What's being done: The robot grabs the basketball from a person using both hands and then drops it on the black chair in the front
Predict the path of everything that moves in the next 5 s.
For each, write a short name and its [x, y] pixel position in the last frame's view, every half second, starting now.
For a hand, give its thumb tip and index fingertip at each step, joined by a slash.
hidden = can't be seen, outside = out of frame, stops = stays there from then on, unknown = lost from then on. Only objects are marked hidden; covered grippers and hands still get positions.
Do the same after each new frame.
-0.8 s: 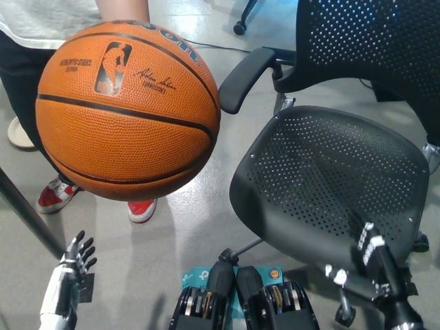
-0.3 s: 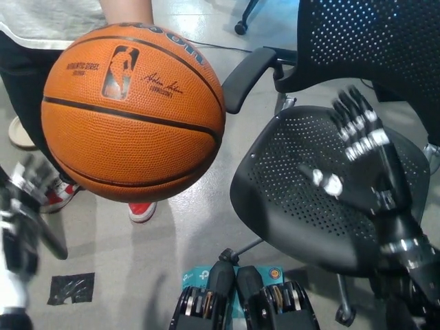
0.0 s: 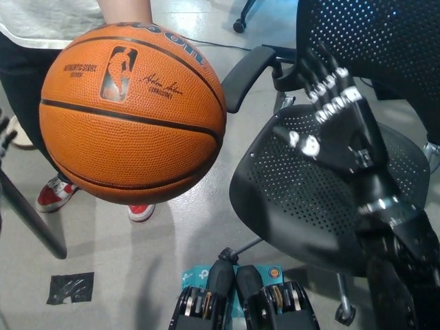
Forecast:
orange basketball: [133, 113] [135, 111] [131, 111] [136, 111] [132, 116] [123, 133] [123, 150] [137, 146] [157, 121] [203, 56] [283, 27]
left robot hand: [0, 131]/[0, 110] [0, 110]/[2, 72] [0, 102]/[19, 63] [1, 104]/[30, 64] [1, 107]/[30, 65] [0, 108]/[25, 65] [9, 111]/[30, 78] [37, 106]/[50, 82] [69, 83]/[71, 60] [81, 39]/[80, 12] outside
right robot hand: [275, 129]/[322, 43] [246, 90]/[284, 14] [233, 86]/[266, 16] [228, 90]/[253, 25] [224, 98]/[231, 45] [213, 120]/[217, 67] [200, 137]/[211, 84] [202, 126]/[223, 80] [219, 93]/[250, 51] [243, 48]/[277, 3] outside

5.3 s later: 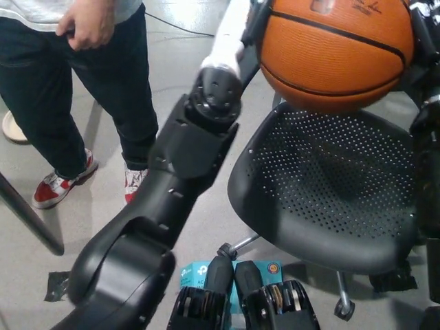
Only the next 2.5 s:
orange basketball: [335, 39] [344, 80] [335, 118] [337, 129] [359, 121] [355, 139]
left robot hand: outside [302, 23]/[281, 30] [314, 27]/[285, 30] [266, 0]/[242, 0] [238, 14]/[223, 10] [229, 72]/[221, 52]
right robot hand: outside [415, 43]/[430, 47] [402, 51]/[433, 50] outside outside [408, 96]/[439, 79]
human hand: [58, 34]/[74, 48] [55, 39]/[71, 50] [72, 53]/[87, 64] [88, 57]/[103, 68] [91, 57]/[106, 68] [91, 61]/[106, 72]

